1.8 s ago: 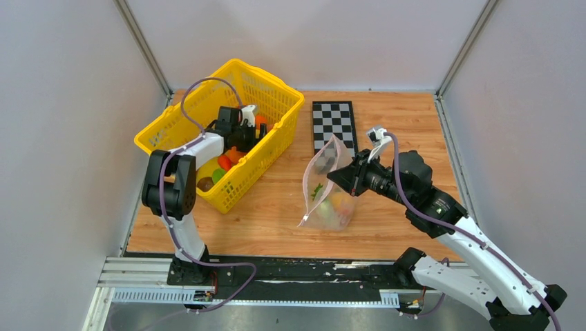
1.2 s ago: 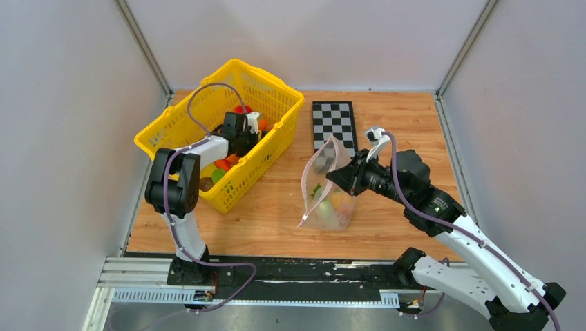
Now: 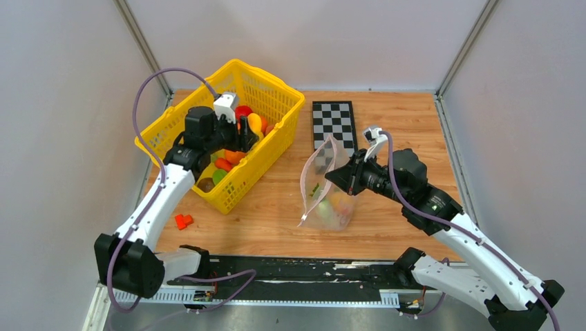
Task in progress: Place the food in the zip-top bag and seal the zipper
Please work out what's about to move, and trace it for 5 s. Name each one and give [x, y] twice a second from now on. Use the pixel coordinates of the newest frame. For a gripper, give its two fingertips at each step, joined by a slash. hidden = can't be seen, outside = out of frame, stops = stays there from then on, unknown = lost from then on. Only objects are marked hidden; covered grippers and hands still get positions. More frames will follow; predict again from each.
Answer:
yellow-orange mango: [255, 127] [254, 125] [291, 149] [308, 156] [317, 160] [320, 162] [328, 181] [338, 213] stops
robot's left gripper: [243, 134]/[258, 138] [249, 130]/[262, 134] [290, 148]/[296, 158] [310, 156]/[316, 168] [315, 160]/[324, 169] [315, 160]/[327, 169] [314, 160]/[331, 171] [308, 158]/[324, 173] [270, 149]/[294, 164] [203, 136]/[233, 134] [200, 138]/[226, 130]

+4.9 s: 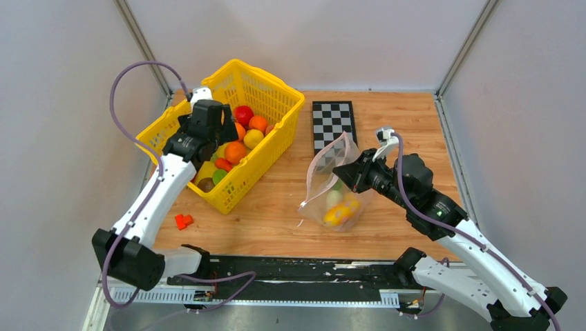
large orange: [235, 153] [235, 153] [235, 153] [237, 150] [241, 146] [240, 141] [239, 135] [239, 133] [238, 131] [235, 124] [244, 119]
robot's left gripper: [200, 137]/[227, 130] [204, 152]/[227, 141] [210, 161]/[231, 152] [215, 159]/[233, 150] [219, 150]/[242, 146] [225, 148]/[248, 145] [234, 157]/[251, 155] [230, 150]/[248, 149] [227, 143]/[246, 141] [227, 134]/[246, 133] [238, 125]/[255, 129]

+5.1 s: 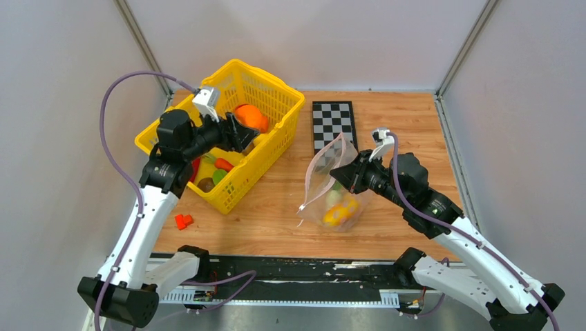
large orange: [246, 119] [286, 143] [317, 162] [322, 162] [321, 164] [326, 167] [332, 189] [341, 190] [343, 189] [337, 191] [337, 191]
robot's left gripper: [242, 126]/[259, 131] [278, 141]/[289, 156] [314, 164]/[322, 180] [313, 160]/[325, 175] [313, 165]/[325, 180] [318, 166]/[330, 183] [321, 158]/[336, 176] [308, 143]/[325, 163] [281, 139]/[305, 154] [240, 131]/[269, 137] [226, 132]/[252, 132]
robot's right gripper: [331, 171]/[332, 171] [330, 172]/[331, 171] [330, 172]/[331, 172] [331, 172]/[332, 172] [331, 170]/[332, 170] [331, 169]/[332, 169] [335, 167]/[336, 167] [352, 165]/[353, 165] [338, 168]/[339, 168] [335, 171]/[335, 171] [334, 172]/[335, 171]

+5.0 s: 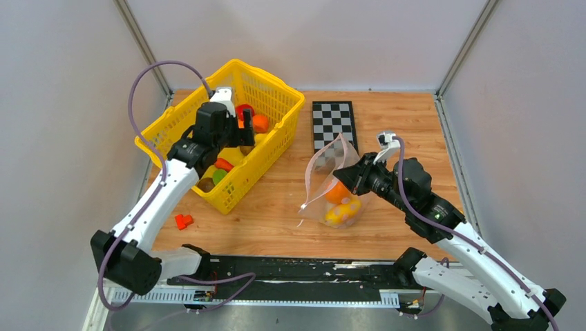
yellow pear: [258, 140] [258, 140] [258, 140] [258, 140] hidden hidden [251, 140] [250, 140] [249, 140] [243, 125] [262, 124]
robot's left gripper: [225, 132]/[252, 131] [234, 136]/[259, 133] [242, 137]/[264, 134] [251, 138]/[269, 137] [248, 147]/[267, 146] [245, 157]/[263, 157] [245, 158]/[262, 158] [241, 162]/[262, 163] [241, 162]/[259, 164] [224, 128]/[245, 129] [252, 126]/[269, 133]

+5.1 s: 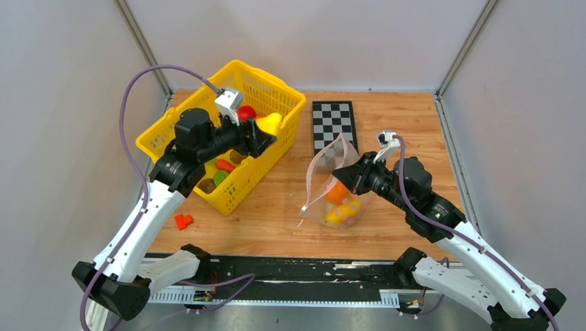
yellow pear: [267, 125] [306, 149] [320, 156] [328, 160] [329, 151] [326, 144] [328, 151] [331, 158] [330, 159] [334, 166] [333, 194]
robot's left gripper: [259, 129]/[276, 137] [300, 148]/[312, 163] [313, 157]/[323, 172] [316, 160]/[329, 173] [324, 159]/[338, 171] [312, 148]/[330, 160] [322, 151]/[335, 165] [322, 160]/[335, 170] [325, 163]/[339, 172] [327, 161]/[342, 171] [331, 158]/[350, 172]

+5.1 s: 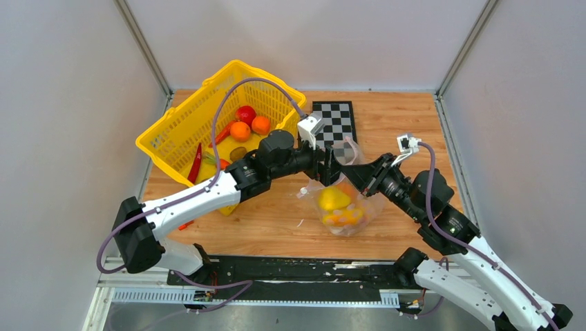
brown kiwi: [238, 155] hidden hidden hidden [238, 155] [238, 155] [238, 155] [239, 154] [240, 152] hidden [241, 131]
robot's left gripper: [331, 158]/[349, 172] [320, 157]/[338, 176] [271, 137]/[299, 151] [211, 136]/[240, 131] [219, 147]/[244, 142] [227, 151]/[250, 150] [232, 158]/[250, 158] [235, 161]/[248, 161] [232, 153]/[250, 153] [234, 156]/[249, 156] [232, 132]/[249, 132]

